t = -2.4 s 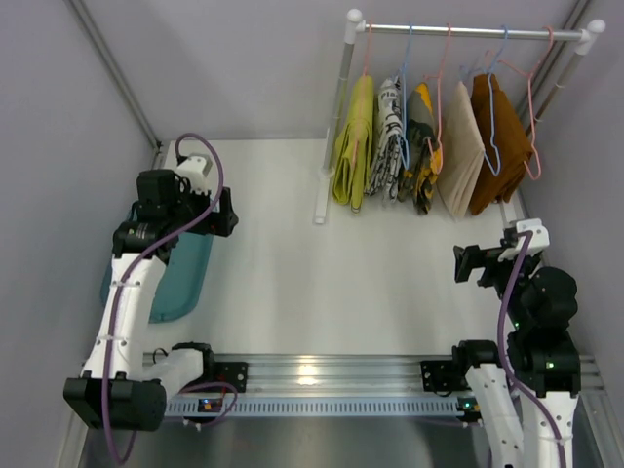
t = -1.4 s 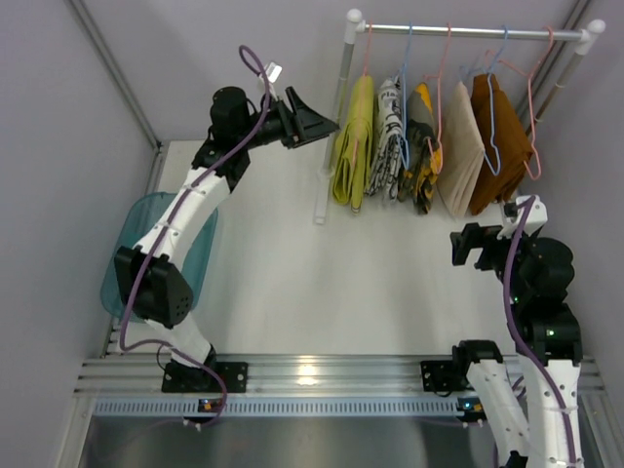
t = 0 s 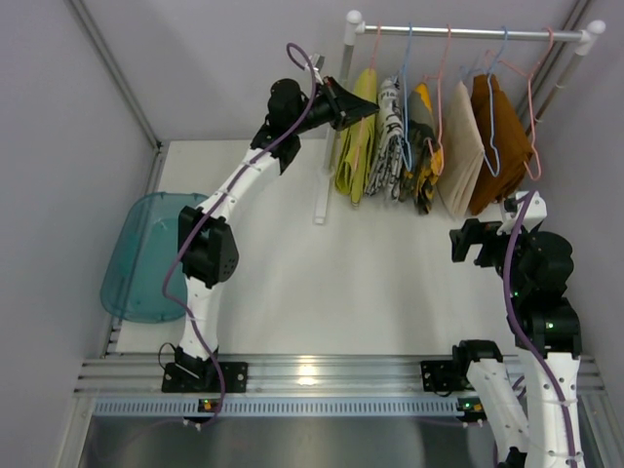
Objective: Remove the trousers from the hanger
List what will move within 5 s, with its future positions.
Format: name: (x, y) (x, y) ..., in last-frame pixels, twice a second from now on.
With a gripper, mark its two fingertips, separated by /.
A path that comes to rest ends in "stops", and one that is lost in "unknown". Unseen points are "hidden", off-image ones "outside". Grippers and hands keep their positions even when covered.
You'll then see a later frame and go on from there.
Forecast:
yellow-green trousers: (357, 137) (360, 126) (356, 137) (336, 161) (315, 179) (297, 187) (300, 189) (300, 188) (298, 192) (307, 178) (306, 178)
pink wire hanger: (366, 102) (367, 94) (357, 106) (326, 137) (302, 161) (290, 172) (289, 172) (288, 173) (294, 176) (298, 160) (298, 159)
robot's left gripper: (377, 105)/(377, 105) (380, 92)/(380, 92) (373, 111)/(373, 110) (338, 131)/(338, 131) (316, 175)/(316, 175) (302, 178)/(303, 177) (302, 178)/(302, 178) (297, 173)/(305, 173) (220, 187)/(255, 202) (251, 219)/(280, 244) (270, 209)/(295, 234)
robot's right gripper: (453, 230)/(494, 227) (451, 230)/(492, 227) (448, 222)/(489, 215) (444, 192)/(474, 185) (386, 151)/(401, 144) (305, 156)/(319, 152) (269, 148)/(281, 148) (268, 147)/(269, 147) (275, 152)/(276, 152) (280, 132)/(280, 132) (280, 133)/(281, 133)

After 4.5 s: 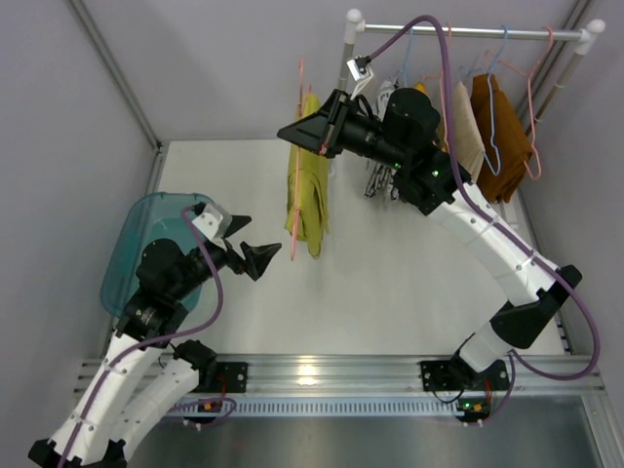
yellow-green trousers: (308, 176) (306, 178) (308, 177) (311, 177) (309, 184) (303, 187) (313, 181) (308, 179) (301, 178) (288, 175) (283, 181)
pink wire hanger: (298, 159) (298, 159) (298, 156) (299, 158) (296, 167) (298, 162) (297, 151) (294, 155) (289, 160) (287, 166) (291, 169)
robot's left gripper: (252, 218)/(281, 243) (271, 209)/(295, 235) (268, 203)/(294, 226) (266, 188)/(295, 206) (278, 188)/(303, 214) (251, 205)/(280, 232) (261, 211)/(288, 235) (259, 193)/(290, 210) (263, 175)/(295, 197) (280, 176)/(290, 184) (281, 184)/(284, 186)
robot's right gripper: (280, 132)/(280, 132) (280, 132)/(280, 132) (280, 128)/(280, 128) (279, 131)/(279, 131) (272, 142)/(273, 142) (282, 136)/(283, 136) (281, 125)/(282, 125) (277, 129)/(278, 129) (260, 138)/(261, 138) (252, 145)/(253, 145) (263, 145)/(263, 145)

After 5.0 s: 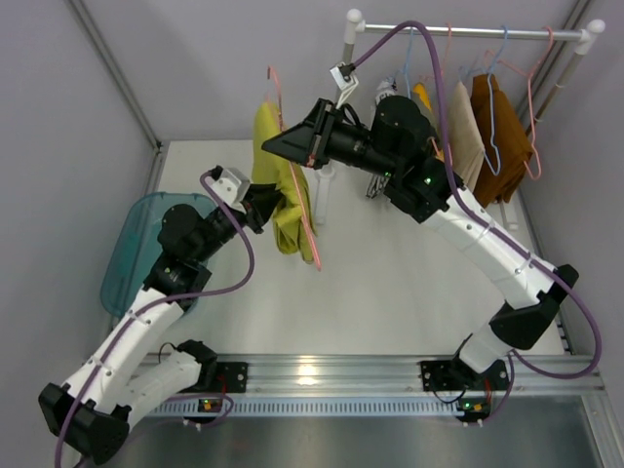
yellow-green trousers: (283, 181) (291, 177) (306, 176) (304, 176) (304, 173) (300, 171) (296, 169) (289, 169) (280, 182) (251, 181) (212, 136)
pink wire hanger: (292, 169) (293, 154) (291, 142) (290, 140) (287, 138) (279, 137) (274, 138) (279, 149) (298, 171) (292, 189) (300, 209)
robot's left gripper: (279, 184)/(285, 189) (253, 198)/(282, 224) (258, 197)/(289, 217) (249, 204)/(280, 224) (260, 208)/(290, 225) (258, 189)/(290, 203) (261, 173)/(293, 189) (276, 172)/(277, 173) (266, 158)/(267, 159) (253, 114)/(254, 114) (181, 37)/(182, 37)
robot's right gripper: (263, 144)/(264, 144) (268, 126)/(269, 126) (269, 113)/(270, 113) (274, 110)/(275, 110) (268, 108)/(269, 108) (262, 107)/(263, 108) (249, 108)/(250, 108) (252, 119)/(253, 119) (285, 148)/(286, 148) (287, 174)/(288, 174) (295, 205)/(295, 205)

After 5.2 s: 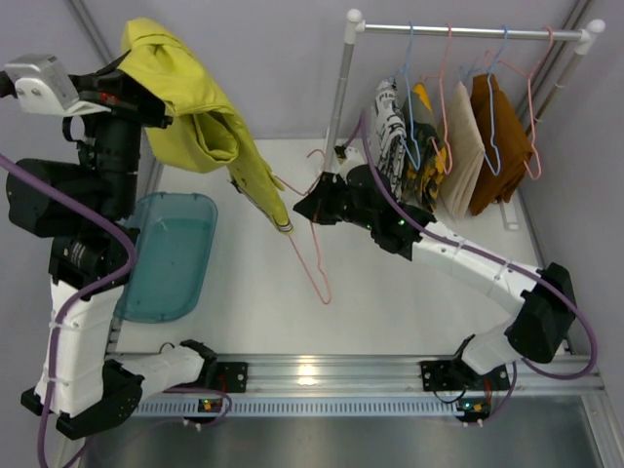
yellow-green trousers: (198, 120) (135, 188) (140, 253) (179, 246) stops
pink wire hanger: (302, 216) (304, 214) (310, 209) (338, 196) (384, 184) (405, 162) (379, 94) (377, 88) (376, 83) (378, 88) (375, 96)
robot's left gripper: (144, 40)/(145, 40) (76, 164)/(78, 163) (137, 217)/(138, 216) (164, 202)/(181, 201) (147, 172)/(189, 170) (160, 172)/(201, 171) (166, 180)/(204, 177) (170, 190)/(208, 187) (169, 193)/(207, 189) (168, 188)/(207, 188) (194, 179)/(227, 182)
robot's right gripper: (296, 206)/(296, 206) (303, 197)/(303, 197) (303, 199)/(303, 199) (334, 186)/(334, 185) (395, 180)/(396, 180) (395, 143)/(396, 143) (367, 77)/(368, 78) (369, 69)/(370, 69) (368, 64)/(368, 64) (360, 77)/(377, 78) (394, 91)/(433, 88)

